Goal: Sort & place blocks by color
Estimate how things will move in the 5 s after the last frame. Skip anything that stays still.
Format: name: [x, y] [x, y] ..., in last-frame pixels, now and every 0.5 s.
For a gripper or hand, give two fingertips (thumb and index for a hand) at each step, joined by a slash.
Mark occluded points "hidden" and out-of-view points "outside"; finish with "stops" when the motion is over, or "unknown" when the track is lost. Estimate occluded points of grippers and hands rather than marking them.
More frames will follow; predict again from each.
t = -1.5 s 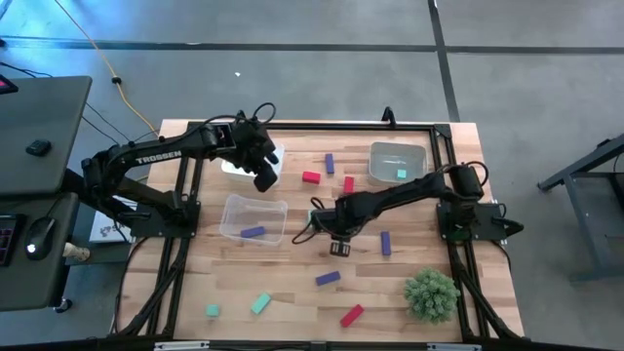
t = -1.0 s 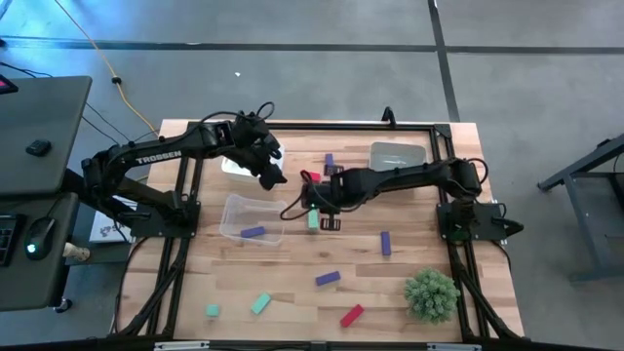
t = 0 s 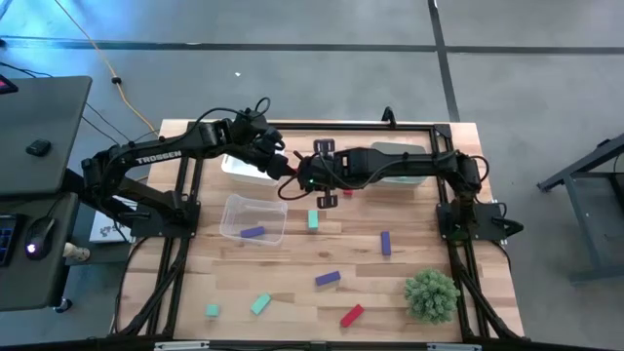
red rectangular block: [297, 173] [297, 168] [297, 164] [295, 160] [287, 153] [268, 142] hidden hidden hidden [270, 156] [271, 156]
robot's left gripper: [290, 170]/[295, 173] [292, 167]/[297, 170] [295, 167]/[296, 168] [295, 163]/[297, 164] [285, 154]/[287, 155] [259, 147]/[261, 149] [258, 155]/[260, 157] [258, 160]/[261, 162] [256, 159]/[261, 163] [251, 157]/[256, 161] [252, 166]/[256, 170]
robot's right gripper: [315, 174]/[314, 167] [309, 170]/[309, 163] [307, 167]/[308, 160] [308, 166]/[309, 157] [311, 161]/[314, 147] [312, 162]/[317, 148] [311, 162]/[317, 148] [310, 165]/[316, 151] [310, 165]/[316, 151] [310, 165]/[316, 151] [308, 170]/[315, 157]

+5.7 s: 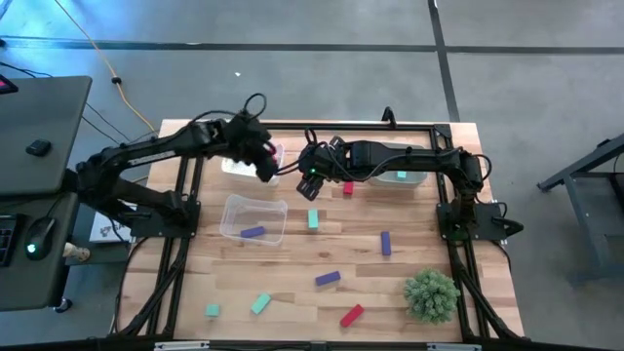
red rectangular block: [271, 156] hidden hidden hidden hidden [255, 163] [253, 169] stops
robot's left gripper: [271, 156]/[275, 161] [273, 151]/[278, 155] [267, 149]/[272, 153] [273, 153]/[277, 157] [268, 152]/[272, 156] [258, 152]/[263, 156] [258, 163]/[262, 167] [254, 189]/[258, 193] [240, 218]/[248, 224] [240, 241]/[249, 248] [246, 266]/[255, 273]
robot's right gripper: [306, 173]/[314, 162] [306, 173]/[314, 162] [306, 173]/[315, 162] [306, 171]/[315, 160] [306, 171]/[315, 160] [306, 171]/[315, 161] [306, 175]/[314, 164] [305, 191]/[310, 178] [308, 197]/[312, 184] [315, 195]/[319, 182] [317, 189]/[321, 177]

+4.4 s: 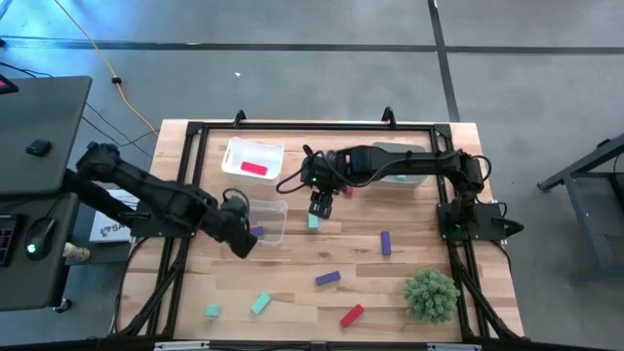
teal rectangular block: [260, 303] [260, 303] [260, 303] hidden hidden hidden hidden hidden [278, 231] [274, 192] [277, 154]
robot's left gripper: [239, 236]/[247, 242] [245, 261]/[253, 268] [256, 283]/[265, 290] [258, 294]/[267, 302] [256, 298]/[264, 305] [254, 296]/[261, 304] [256, 295]/[259, 299] [267, 275]/[270, 280] [275, 238]/[278, 243] [273, 188]/[276, 192] [276, 152]/[279, 156]
robot's right gripper: [314, 196]/[318, 182] [316, 190]/[321, 177] [317, 189]/[322, 176] [318, 189]/[324, 176] [318, 186]/[324, 174] [317, 186]/[323, 173] [317, 186]/[323, 173] [317, 196]/[321, 183] [317, 197]/[322, 185] [314, 196]/[319, 184] [301, 187]/[306, 175]

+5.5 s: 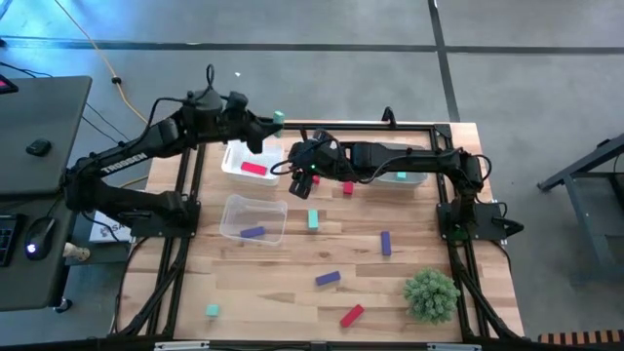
teal rectangular block: [278, 124] [278, 105] [278, 104] [280, 105] [286, 109] [285, 108] [287, 109] [301, 110] [314, 122] [345, 131] [362, 131]
robot's left gripper: [278, 122]/[281, 125] [278, 104]/[279, 106] [278, 102]/[280, 105] [282, 106]/[284, 109] stops
robot's right gripper: [290, 167]/[296, 153] [282, 144]/[293, 131] [276, 126]/[290, 115] [277, 119]/[291, 109] [281, 116]/[289, 111] [285, 114]/[287, 112] [287, 115]/[289, 113] [304, 115]/[307, 114] [321, 127]/[322, 126] [354, 135]/[355, 133] [378, 141]/[379, 139]

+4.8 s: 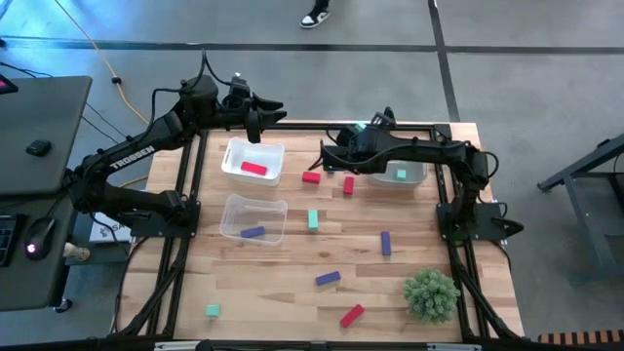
teal rectangular block: [362, 131] hidden hidden hidden hidden hidden hidden [386, 169] hidden hidden [386, 169]
robot's left gripper: [283, 105]/[286, 113] [283, 105]/[287, 113] [283, 105]/[287, 113] [283, 105]/[287, 112] [283, 104]/[287, 112] [283, 105]/[287, 113] [281, 113]/[286, 120] [279, 120]/[283, 130] [279, 121]/[283, 131] [276, 127]/[280, 137] [276, 127]/[280, 137]
robot's right gripper: [368, 135]/[369, 134] [391, 145]/[393, 144] [392, 155]/[394, 154] [389, 160]/[390, 160] [387, 169]/[389, 168] [386, 170]/[390, 166] [383, 165]/[388, 161] [382, 168]/[389, 165] [375, 184]/[383, 182] [372, 205]/[380, 202] [374, 224]/[382, 221]

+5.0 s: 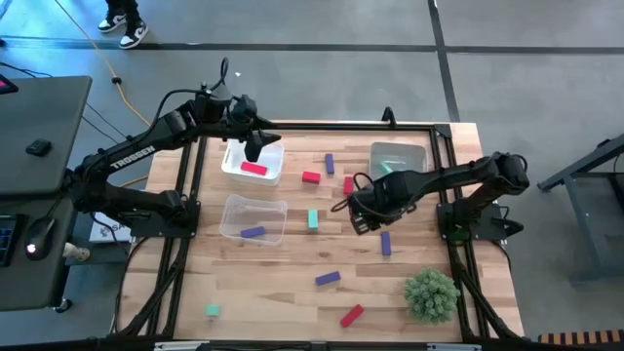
blue rectangular block: [386, 243] hidden hidden hidden hidden hidden hidden hidden [327, 186] stops
human hand: outside outside outside outside outside outside outside outside [54, 32]/[50, 42] [44, 30]/[41, 41] [20, 29]/[18, 41]
robot's left gripper: [276, 127]/[280, 137] [276, 126]/[280, 137] [276, 126]/[280, 137] [276, 127]/[280, 137] [276, 127]/[280, 137] [276, 127]/[280, 137] [276, 130]/[281, 135] [280, 142]/[285, 144] [284, 154]/[290, 155] [297, 174]/[304, 175] [310, 185]/[318, 186]
robot's right gripper: [374, 224]/[382, 221] [384, 240]/[392, 238] [383, 249]/[391, 247] [383, 248]/[395, 246] [386, 250]/[393, 249] [377, 247]/[381, 246] [351, 226]/[355, 224] [337, 203]/[339, 199] [332, 191]/[333, 186] stops

